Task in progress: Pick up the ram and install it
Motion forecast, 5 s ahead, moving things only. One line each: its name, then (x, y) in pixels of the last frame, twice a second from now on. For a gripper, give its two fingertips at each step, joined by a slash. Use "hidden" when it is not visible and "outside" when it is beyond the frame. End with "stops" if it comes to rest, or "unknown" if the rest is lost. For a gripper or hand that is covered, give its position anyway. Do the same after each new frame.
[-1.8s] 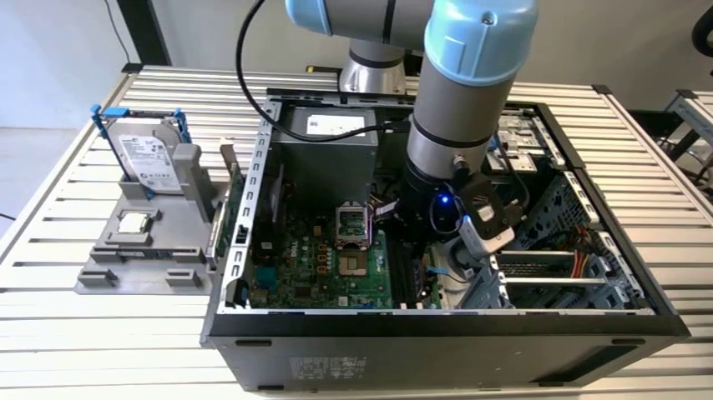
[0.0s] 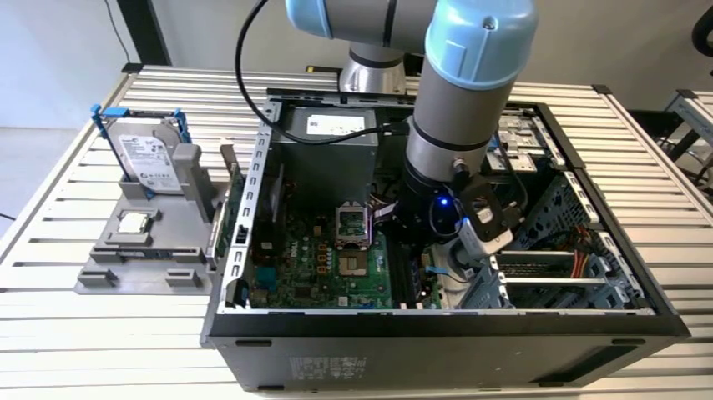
gripper: (414, 256)/(414, 256) (413, 256)/(413, 256) (414, 257)/(414, 257) (415, 258)/(415, 258) (415, 259)/(415, 259) (415, 260)/(415, 260) (415, 260)/(415, 260) (447, 254)/(386, 256) (450, 246)/(388, 248) (455, 236)/(390, 238) (460, 226)/(393, 227)

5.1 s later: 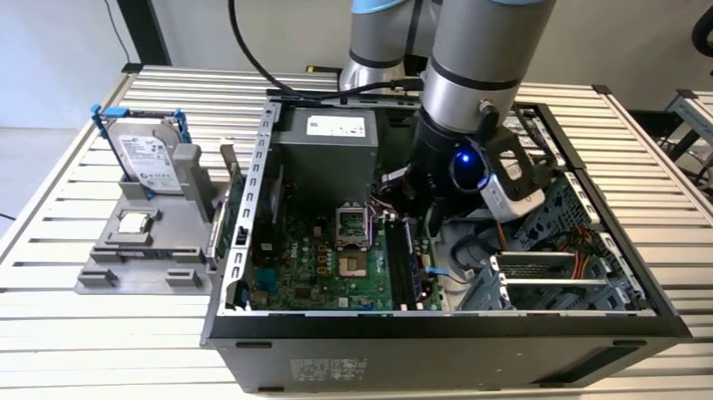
gripper: (461, 224)/(393, 225) (464, 217)/(395, 218) (428, 224)/(428, 224) stops

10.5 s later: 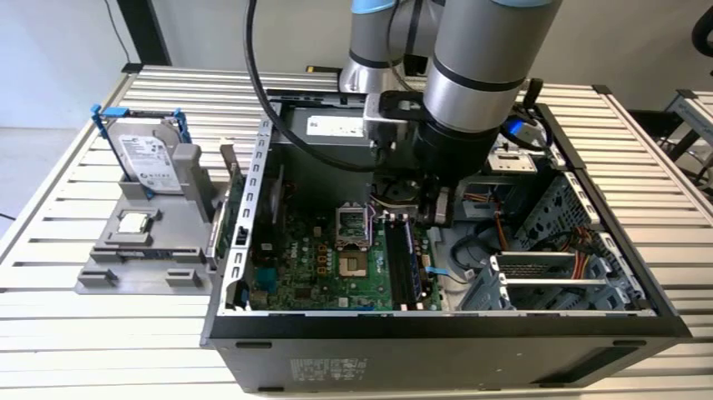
gripper: (423, 224)/(423, 224) (422, 225)/(422, 225) (421, 227)/(421, 227) (419, 231)/(419, 231) (418, 235)/(418, 235) (418, 236)/(418, 236) (417, 244)/(417, 244) (416, 248)/(416, 248) (415, 252)/(415, 252) (414, 256)/(414, 256) (416, 250)/(416, 250)

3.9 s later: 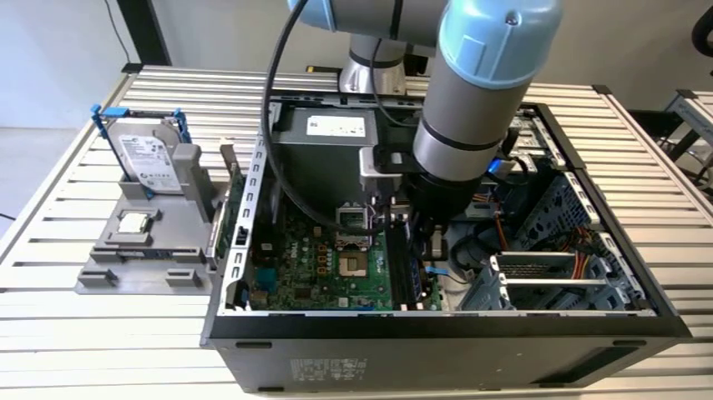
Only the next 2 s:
gripper: (415, 251)/(415, 251) (414, 255)/(414, 255) (415, 252)/(415, 252) (419, 242)/(419, 242) (422, 232)/(422, 232)

